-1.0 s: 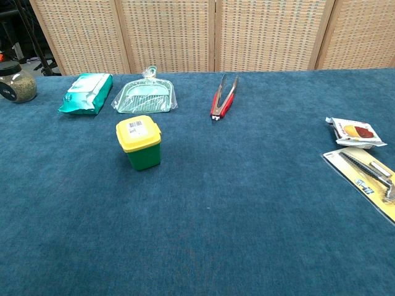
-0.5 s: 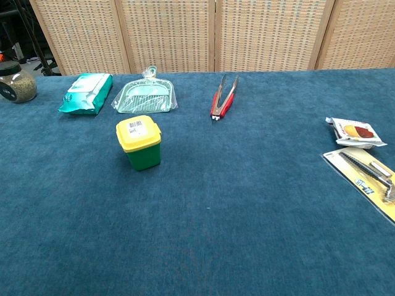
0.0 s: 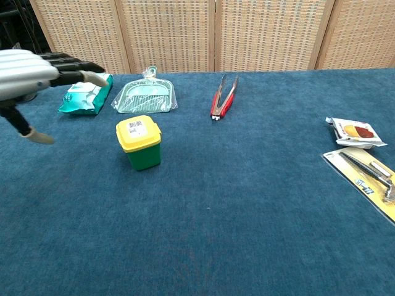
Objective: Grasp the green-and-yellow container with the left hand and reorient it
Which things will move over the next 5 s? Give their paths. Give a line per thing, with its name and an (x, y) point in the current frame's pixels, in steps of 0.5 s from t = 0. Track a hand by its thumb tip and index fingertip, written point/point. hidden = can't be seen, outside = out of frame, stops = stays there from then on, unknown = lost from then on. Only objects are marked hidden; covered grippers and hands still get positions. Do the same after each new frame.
green container with yellow lid: (139, 142) (139, 142) (129, 140) (93, 128) (19, 143) (5, 156) (11, 158) (11, 159) (9, 159) (3, 151) (17, 128)
left robot hand: (53, 141)/(107, 84) (107, 148)/(161, 110) (111, 152)/(148, 126) (81, 144)/(109, 112) (13, 155)/(27, 121) (0, 164)/(16, 126) (0, 163)/(36, 114) (0, 166)/(41, 124) (0, 173)/(32, 149) (5, 168)/(13, 143) (20, 135)/(22, 112)

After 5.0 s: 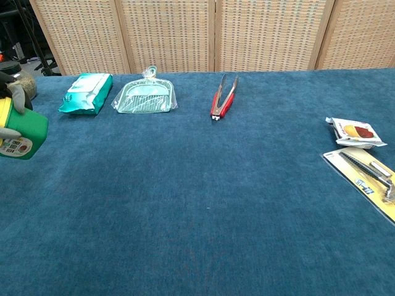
green container with yellow lid: (17, 128) (57, 148) (39, 170) (36, 171) (36, 171) (36, 171) (36, 172) (37, 172) (48, 156) (60, 147) (67, 161)
left robot hand: (20, 135)/(22, 112) (54, 144)/(51, 125) (41, 163)/(53, 97) (34, 162)/(55, 92) (45, 178)/(78, 111) (49, 186)/(82, 126) (56, 189)/(80, 145) (62, 181)/(71, 157) (70, 157)/(72, 137) (75, 145)/(77, 118) (73, 161)/(82, 119)

